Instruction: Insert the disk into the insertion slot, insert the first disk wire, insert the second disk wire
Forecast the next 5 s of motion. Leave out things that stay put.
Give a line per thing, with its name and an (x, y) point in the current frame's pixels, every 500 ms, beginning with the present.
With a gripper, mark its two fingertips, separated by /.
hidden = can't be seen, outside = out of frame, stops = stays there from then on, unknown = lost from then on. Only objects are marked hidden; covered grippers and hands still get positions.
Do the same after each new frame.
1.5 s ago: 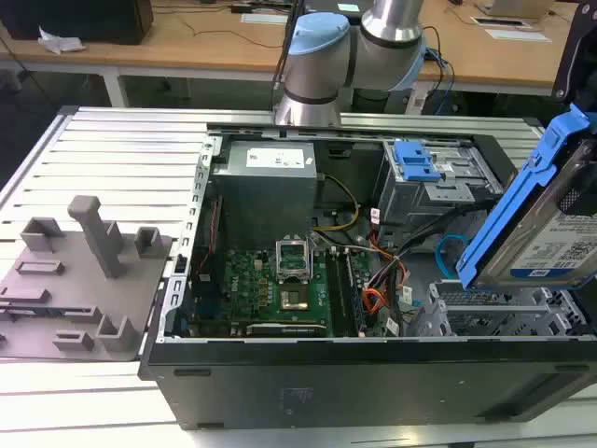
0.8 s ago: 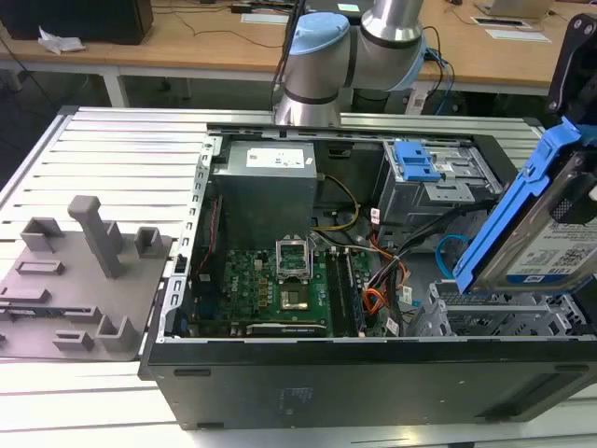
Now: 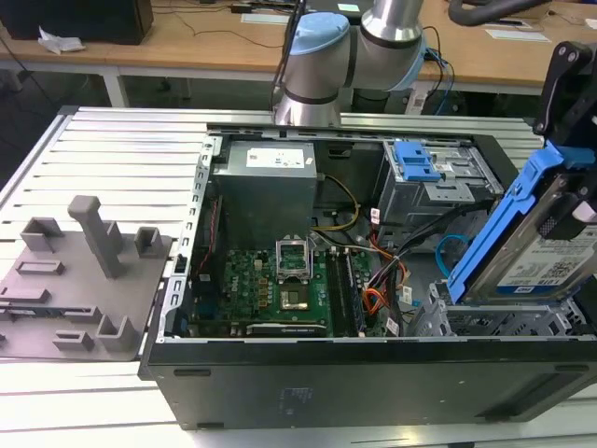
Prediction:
hard disk in blue caddy: (555, 231) (551, 232) (547, 233) (544, 233) (540, 234) (534, 239) (528, 247) (523, 253) (518, 259) (514, 263) (510, 268)
gripper: (535, 201)/(555, 228) (529, 210)/(547, 236) (523, 204)/(540, 229) (516, 206)/(531, 230) (513, 212)/(528, 236) (511, 216)/(525, 240) (506, 225)/(520, 249) (500, 234)/(513, 257) (496, 240)/(508, 263) (489, 250)/(500, 273) (487, 252)/(498, 276)

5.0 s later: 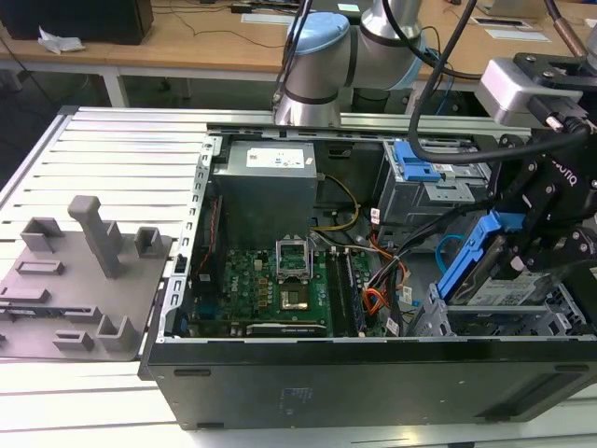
hard disk in blue caddy: (510, 268) (499, 284) (487, 301) (476, 318) stops
gripper: (487, 252)/(498, 276) (487, 252)/(499, 276) (487, 253)/(498, 275) (492, 264)/(492, 264) (492, 264)/(492, 265) (491, 274)/(491, 274) (499, 279)/(499, 279) (498, 280)/(499, 281) (499, 281)/(499, 281) (509, 280)/(509, 280) (522, 264)/(522, 264)

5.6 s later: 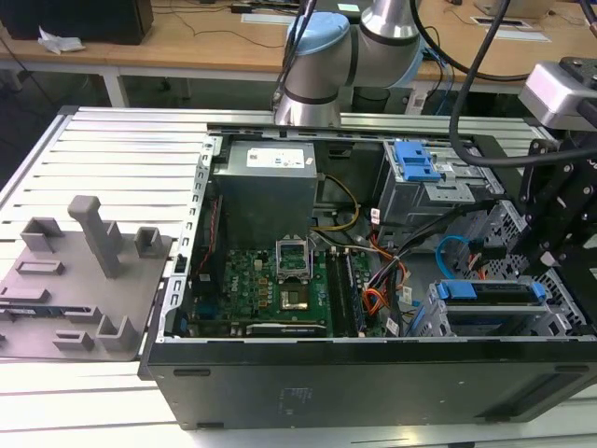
gripper: (520, 260)/(524, 267) (516, 252)/(529, 274) (504, 232)/(515, 252) (495, 228)/(505, 248) (489, 239)/(499, 258) (487, 244)/(497, 263) (488, 247)/(495, 260) (490, 251)/(493, 256) (490, 251)/(493, 256) (496, 255)/(499, 260) (503, 269)/(506, 275)

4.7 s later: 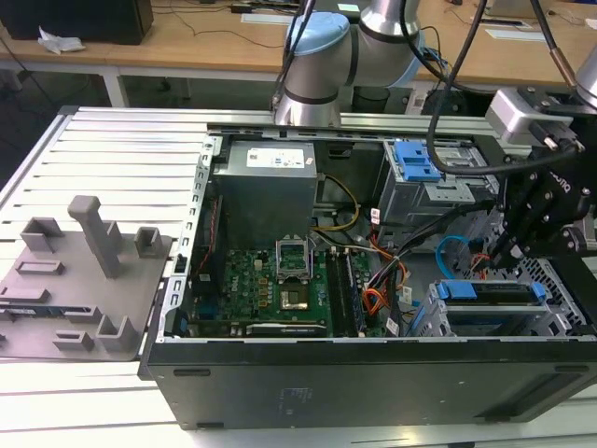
multicoloured power wire with black plug: (489, 262) (493, 270) (494, 272) stops
gripper: (498, 259)/(501, 264) (503, 272)/(507, 278) (508, 275)/(511, 281) (509, 281)/(512, 287) (509, 283)/(512, 288) (507, 280)/(513, 292) (509, 276)/(516, 289) (520, 264)/(527, 276) (523, 260)/(530, 272) (526, 266)/(527, 266) (523, 266)/(524, 267)

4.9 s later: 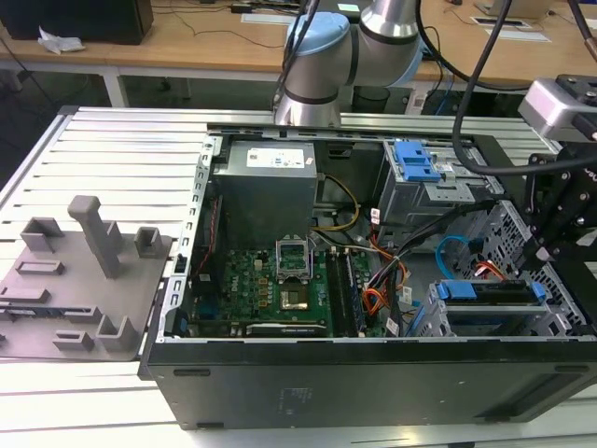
gripper: (525, 266)/(526, 266) (514, 269)/(515, 269) (502, 270)/(503, 270) (502, 270)/(502, 270) (502, 270)/(502, 270) (497, 259)/(508, 281) (509, 257)/(521, 278) (511, 248)/(523, 267) (501, 229)/(511, 247) (491, 229)/(501, 247) (477, 230)/(487, 249)

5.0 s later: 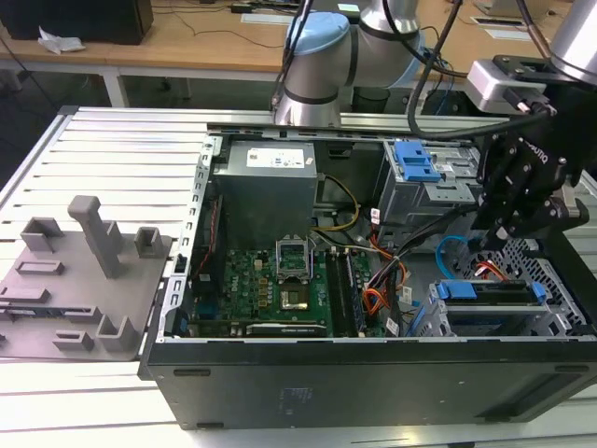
gripper: (477, 230)/(487, 249) (473, 236)/(483, 255) (467, 239)/(477, 258) (465, 240)/(475, 258) (468, 247)/(471, 251) (468, 247)/(471, 251) (472, 249)/(474, 253) (473, 251)/(476, 255) (473, 252)/(476, 256) (474, 252)/(476, 257) (471, 256)/(474, 261)

